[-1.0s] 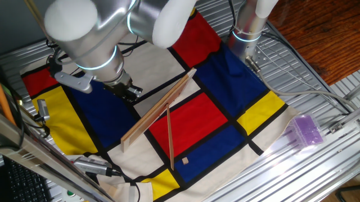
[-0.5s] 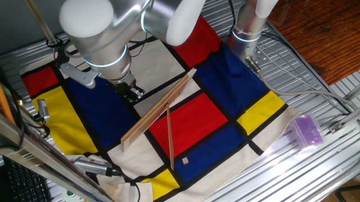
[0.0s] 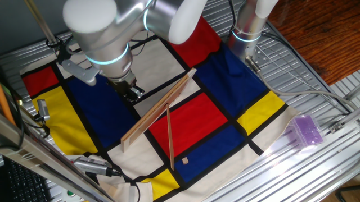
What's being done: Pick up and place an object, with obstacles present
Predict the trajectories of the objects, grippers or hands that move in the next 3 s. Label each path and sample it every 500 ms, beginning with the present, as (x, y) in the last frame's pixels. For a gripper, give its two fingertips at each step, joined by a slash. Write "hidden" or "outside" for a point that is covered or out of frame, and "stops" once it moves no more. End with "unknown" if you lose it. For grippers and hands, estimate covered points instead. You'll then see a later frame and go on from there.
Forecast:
gripper: (130, 98)/(130, 98) (129, 98)/(129, 98) (117, 86)/(117, 86) (107, 84)/(107, 84) (109, 81)/(109, 81) (116, 77)/(116, 77) (119, 78)/(119, 78)

